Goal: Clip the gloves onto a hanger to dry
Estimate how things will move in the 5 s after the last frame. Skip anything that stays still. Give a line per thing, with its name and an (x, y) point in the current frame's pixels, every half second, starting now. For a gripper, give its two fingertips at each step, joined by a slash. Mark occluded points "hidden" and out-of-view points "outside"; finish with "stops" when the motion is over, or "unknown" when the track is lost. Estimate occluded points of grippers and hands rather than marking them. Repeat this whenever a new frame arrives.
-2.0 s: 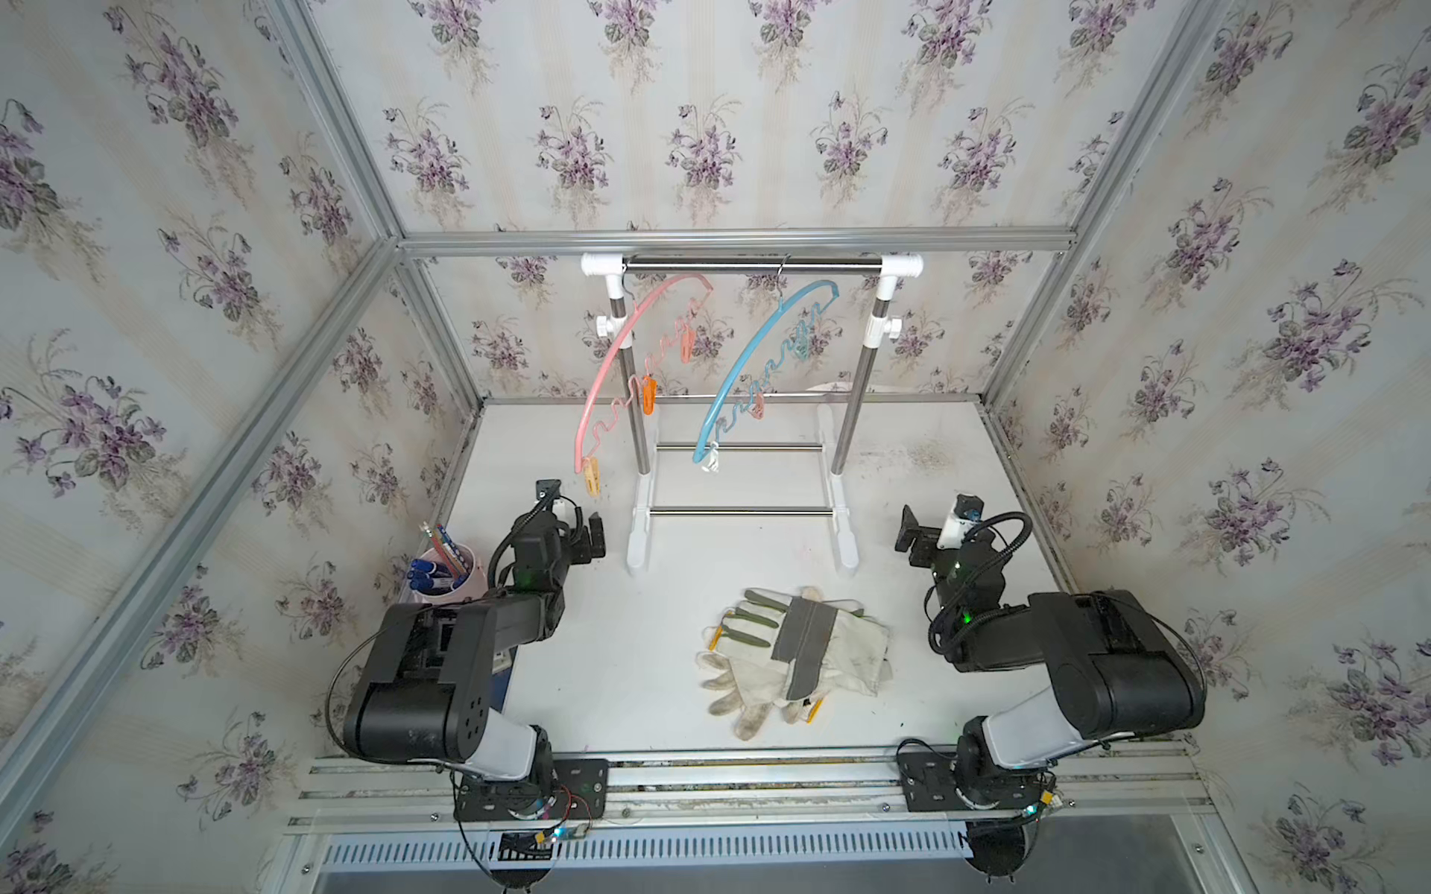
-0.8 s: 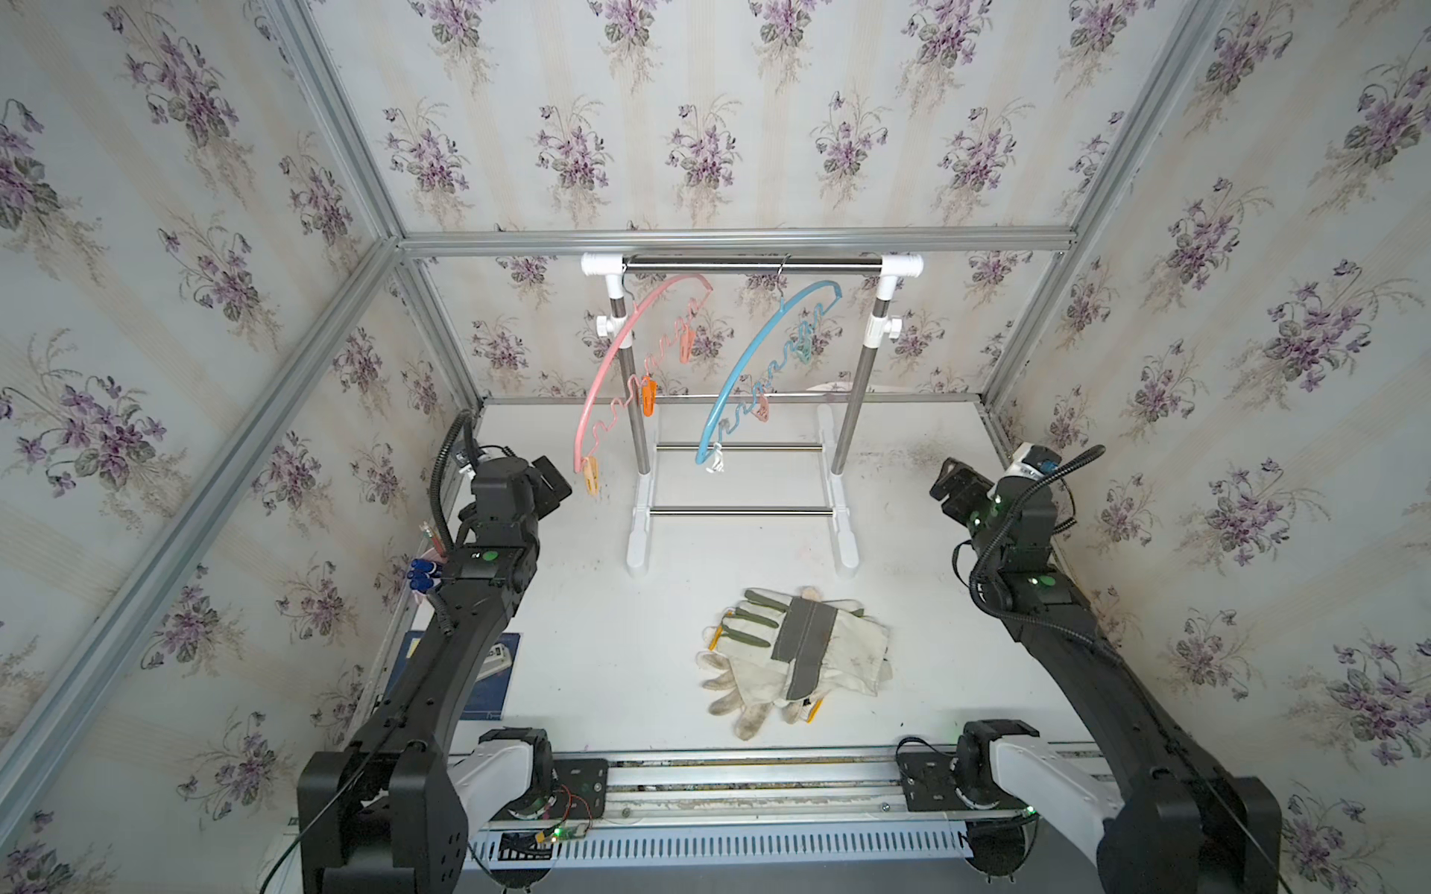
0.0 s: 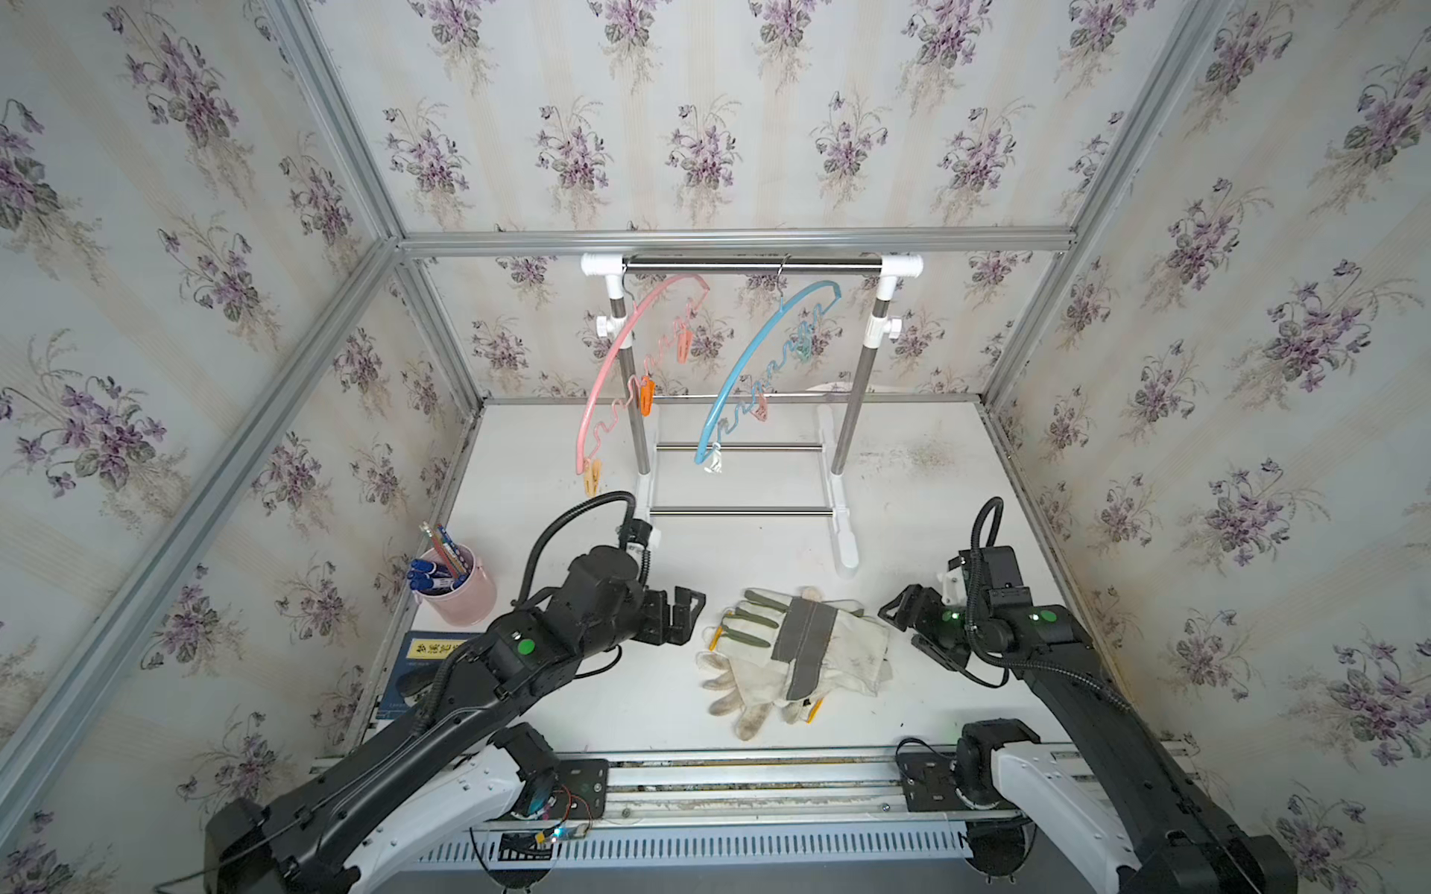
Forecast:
grey and cream work glove: (809, 639) (809, 639) (810, 638) (821, 625) (835, 592) (827, 574) (832, 577) (834, 577) (830, 586) (722, 577) (651, 602)
robot's left gripper: (649, 589)/(703, 599) (704, 583)/(759, 615) (707, 569)/(764, 600) (699, 557)/(758, 590) (765, 579)/(804, 641) (839, 586)/(875, 631) (847, 583)/(876, 611) (849, 576)/(866, 590) (840, 570)/(843, 571) (688, 542)/(691, 545) (655, 584)/(657, 586)
robot's right gripper: (881, 613)/(912, 640) (867, 641)/(890, 665) (860, 644)/(874, 663) (866, 617)/(868, 618) (856, 568)/(857, 569) (852, 551)/(853, 552) (855, 552)/(856, 553) (854, 554)/(854, 556) (851, 531)/(866, 562) (881, 502)/(905, 514) (767, 513)/(788, 492)

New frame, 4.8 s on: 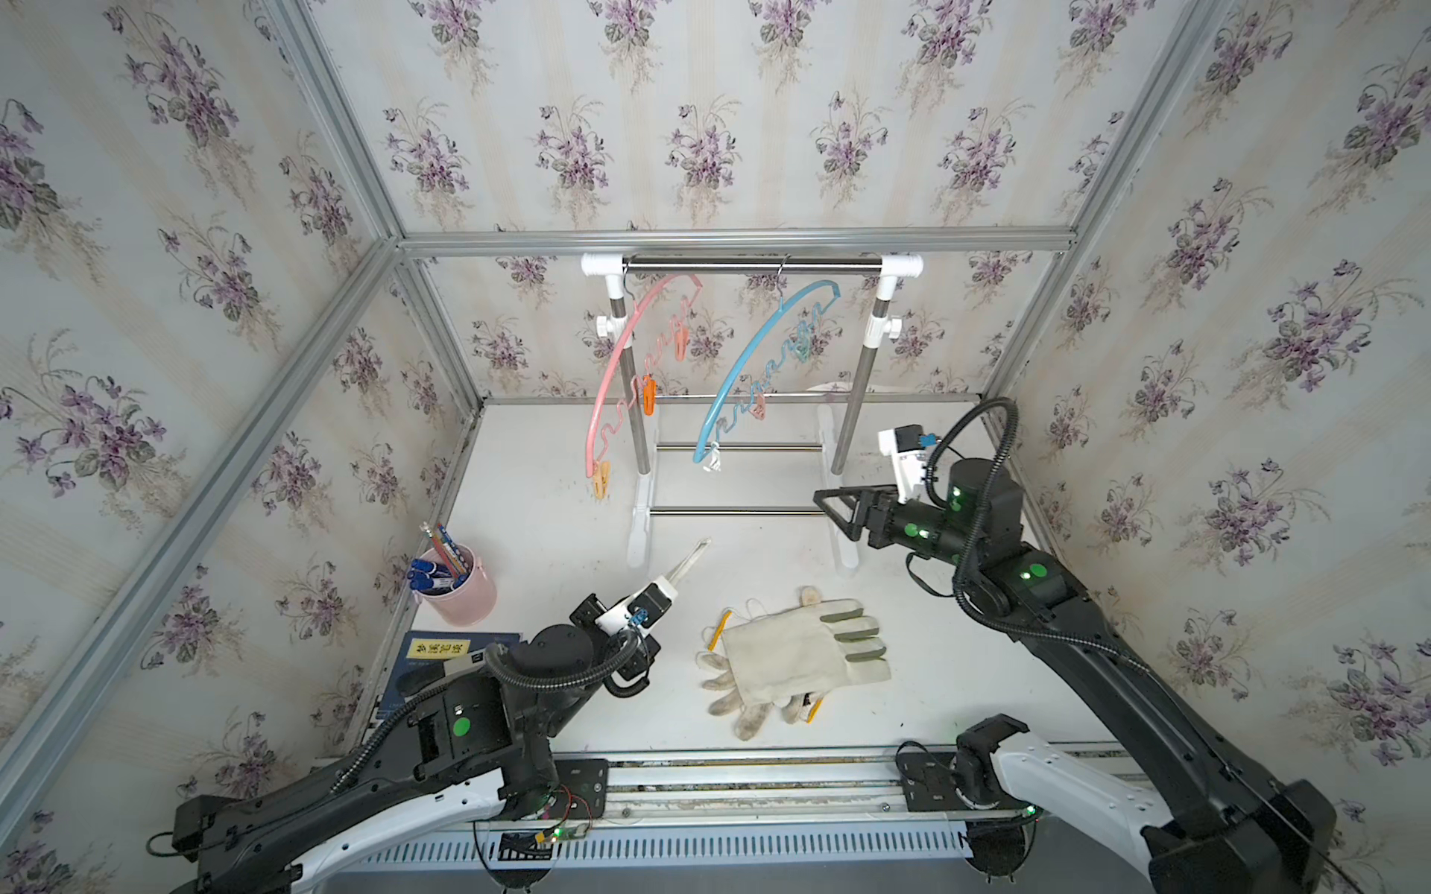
robot's right gripper: (815, 496)/(838, 493) (737, 506)/(756, 473) (708, 482)/(725, 446) (701, 478)/(718, 442) (699, 470)/(714, 439) (697, 472)/(711, 443) (692, 464)/(703, 442) (691, 463)/(702, 441) (693, 473)/(706, 448) (693, 463)/(704, 442) (696, 457)/(703, 445)

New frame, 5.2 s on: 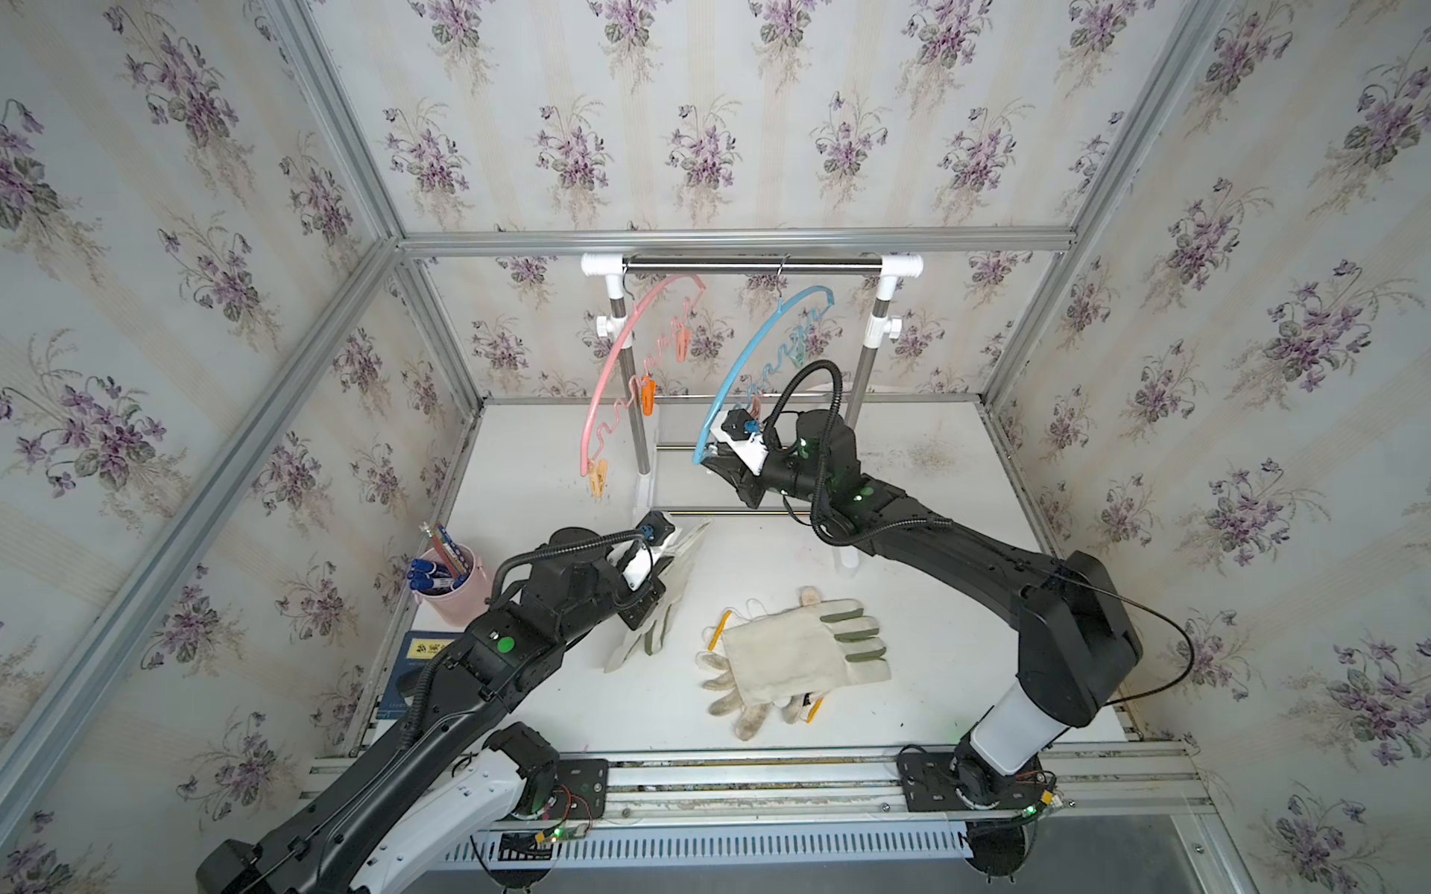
grey and cream work glove: (657, 590) (691, 570) (695, 548) (695, 544) (695, 543) (697, 548) (700, 556) stops
robot's left gripper: (669, 556)/(672, 559) (704, 540)/(706, 543) (715, 513)/(716, 515) (711, 508)/(713, 511) (717, 504)/(718, 507) (723, 517)/(724, 520) (717, 537)/(718, 540) (721, 529)/(722, 533) stops
robot's right gripper: (700, 459)/(706, 449) (722, 484)/(726, 472) (729, 493)/(733, 481) stops

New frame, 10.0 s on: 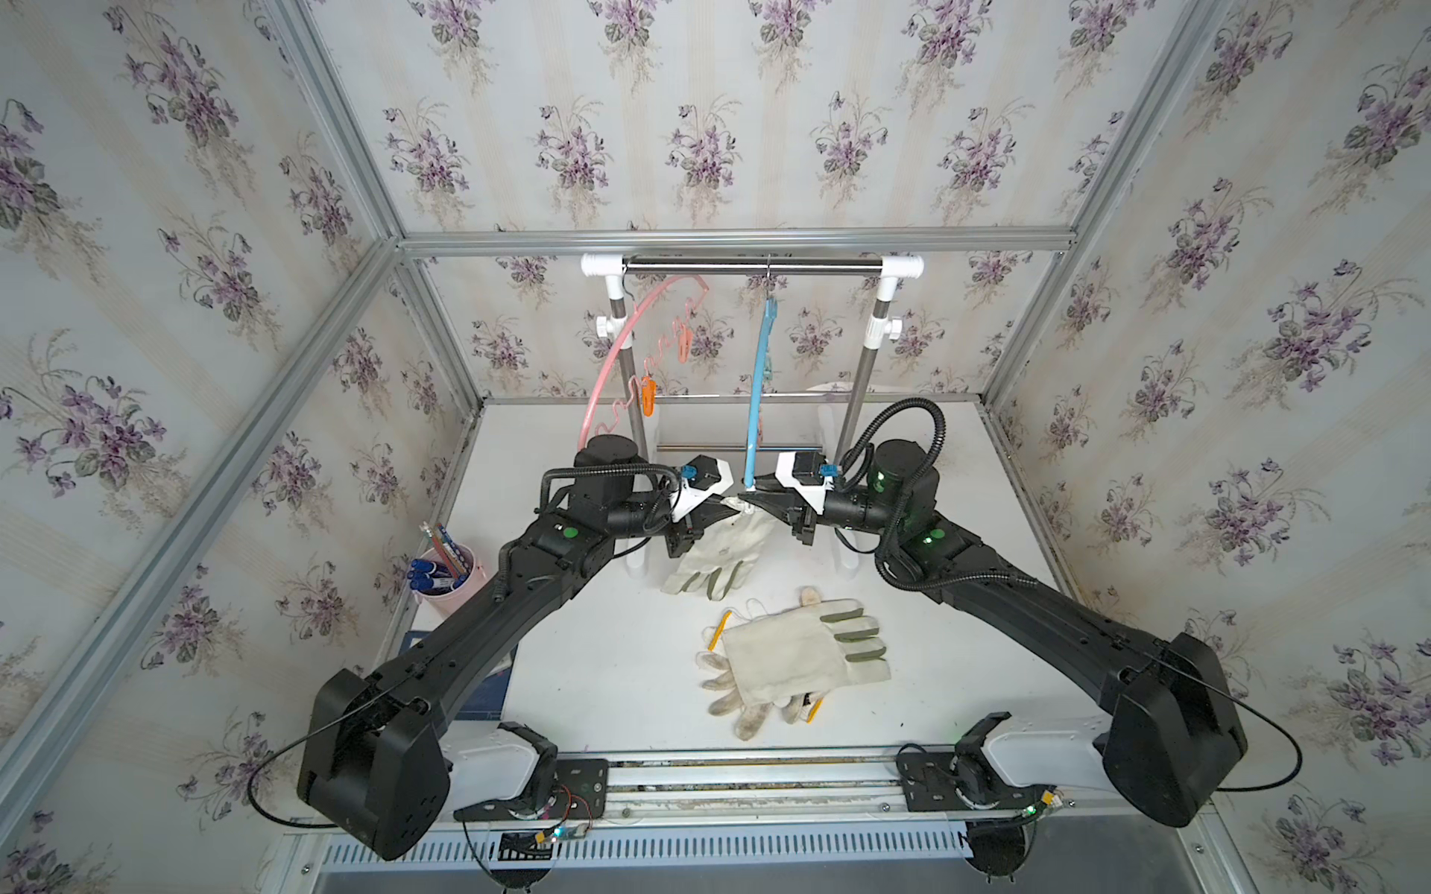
grey and cream work glove: (718, 545) (720, 537) (718, 543) (728, 522) (733, 526) stops
grey and cream work glove: (803, 648) (803, 648) (803, 648) (803, 648) (803, 648) (803, 648) (803, 648) (803, 648) (803, 648) (803, 648) (774, 588)
robot's left gripper: (739, 507)/(740, 510) (740, 501)/(741, 504) (731, 503)/(735, 513) (720, 495)/(727, 512) (701, 477)/(715, 502) (680, 478)/(719, 532) (649, 488)/(695, 542) (579, 499)/(643, 533) (568, 516)/(633, 550) (574, 520)/(637, 553) (650, 526)/(689, 588)
robot's right gripper: (738, 495)/(741, 485) (738, 507)/(744, 479) (744, 508)/(754, 472) (755, 505)/(767, 467) (803, 451)/(823, 434) (815, 543)/(833, 528) (764, 677)/(773, 652) (747, 727)/(752, 694) (747, 714)/(751, 689) (745, 671)/(745, 670) (767, 564)/(768, 563)

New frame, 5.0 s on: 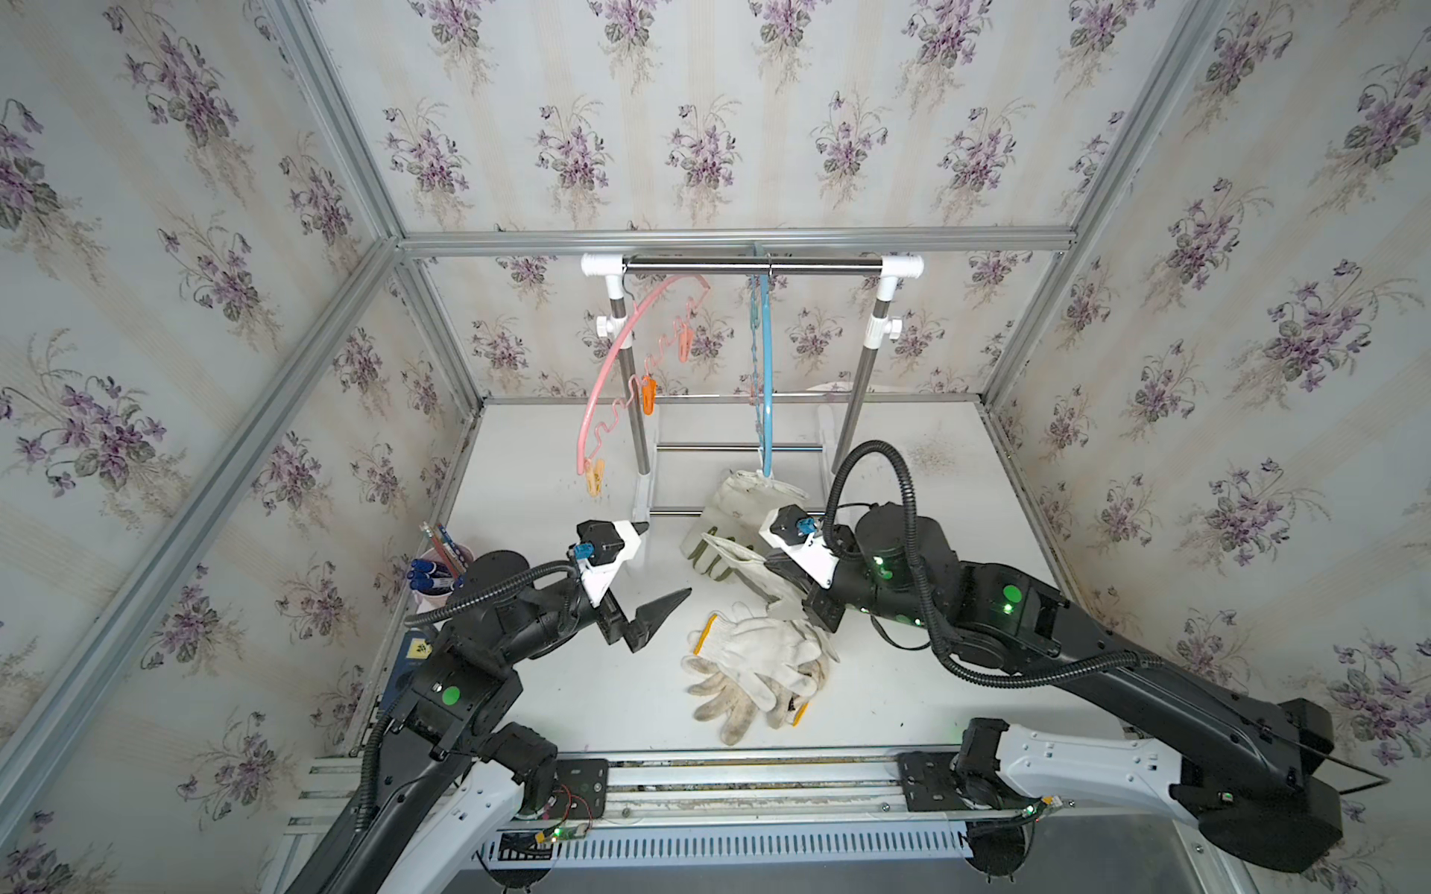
grey and cream work glove: (774, 588) (759, 579) (757, 577) (755, 577) (744, 568) (710, 544) (702, 494) (694, 431) stops
robot's left gripper: (650, 526)/(689, 588) (694, 526)/(714, 587) (705, 515)/(720, 556) (712, 535)/(719, 564) (710, 543)/(711, 546) (678, 500)/(680, 502) (676, 452)/(678, 455) (673, 404)/(675, 406) stops
robot's right gripper: (767, 564)/(768, 563) (776, 553)/(777, 551) (779, 550)/(780, 548) (779, 543)/(780, 542) (774, 540)/(779, 527) (833, 473)/(855, 454) (816, 443)/(837, 428) (779, 450)/(798, 424) (773, 438)/(789, 409) (754, 415)/(768, 386) (746, 411)/(757, 382)

